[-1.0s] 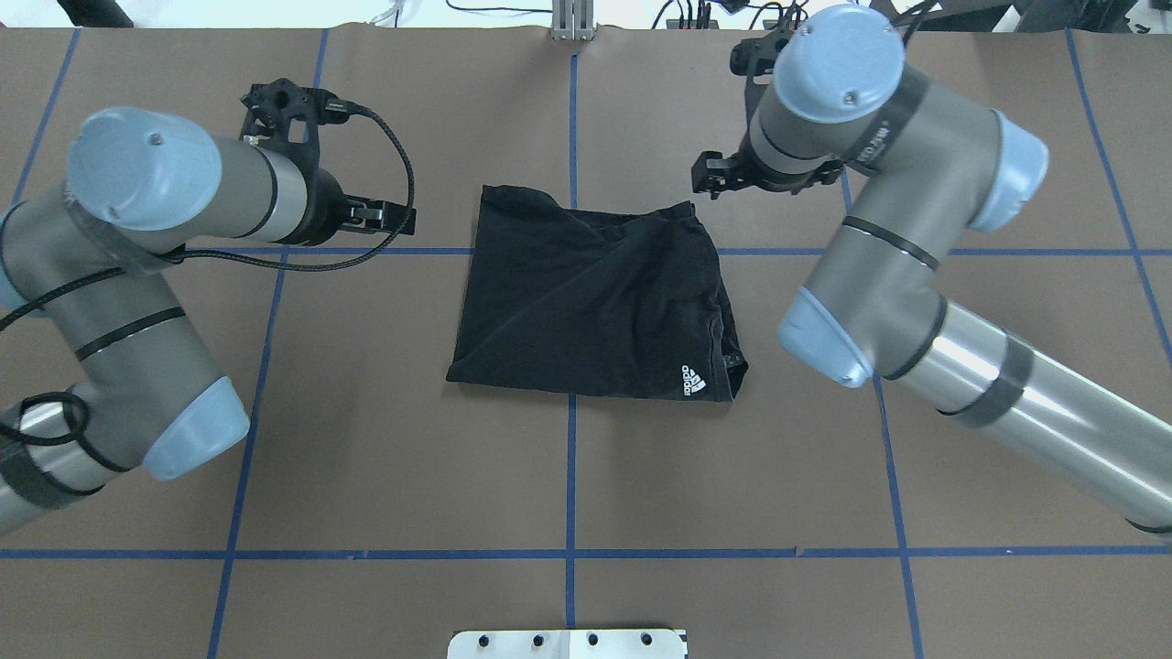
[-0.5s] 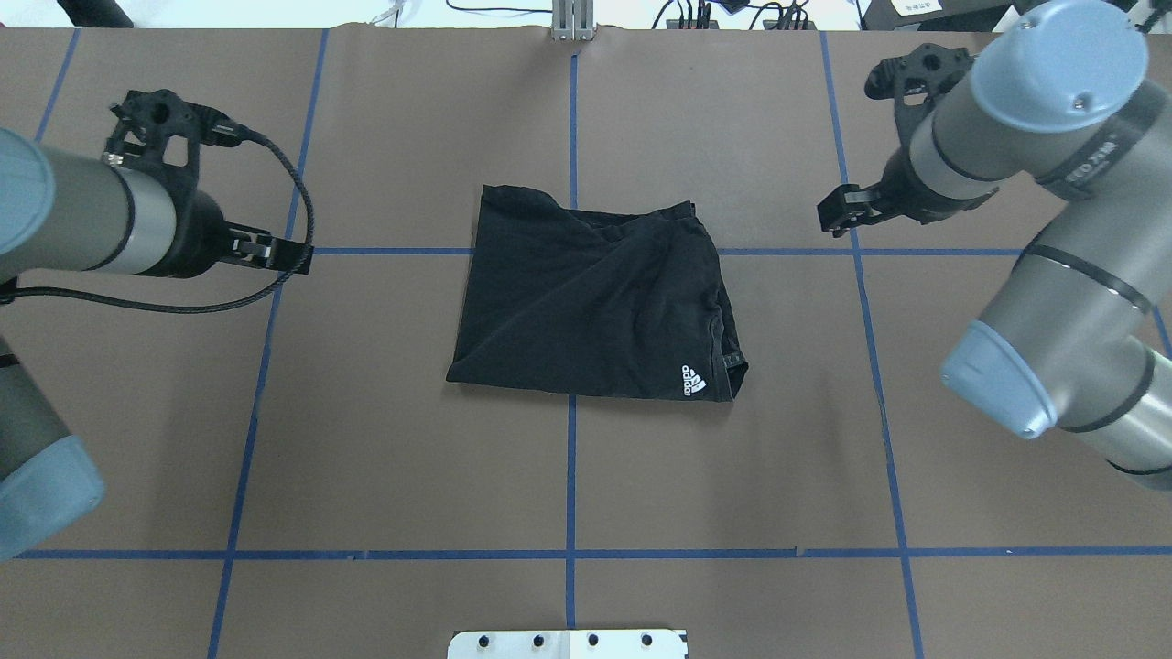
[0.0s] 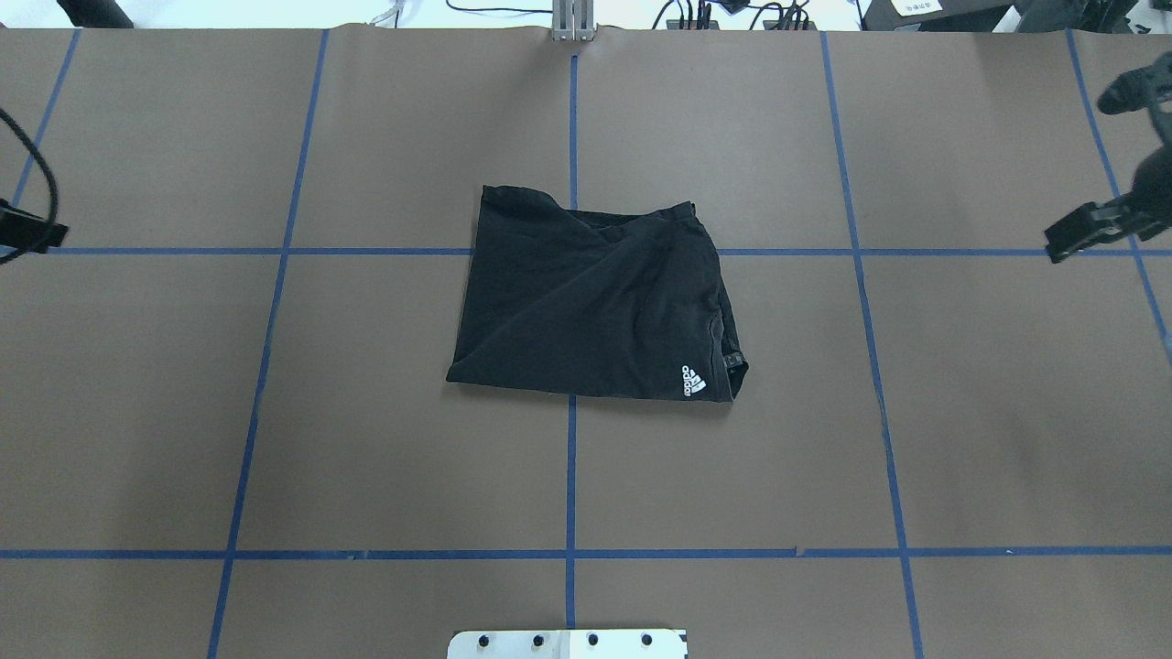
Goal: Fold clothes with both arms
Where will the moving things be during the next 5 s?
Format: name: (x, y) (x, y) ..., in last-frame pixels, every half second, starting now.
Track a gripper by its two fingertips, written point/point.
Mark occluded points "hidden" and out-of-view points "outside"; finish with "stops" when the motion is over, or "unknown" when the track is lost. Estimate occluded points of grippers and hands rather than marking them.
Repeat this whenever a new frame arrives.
robot's left gripper: outside/(73, 237) outside outside outside outside outside stops
robot's right gripper: (1047, 255)/(1130, 234) outside outside outside outside outside outside outside outside stops

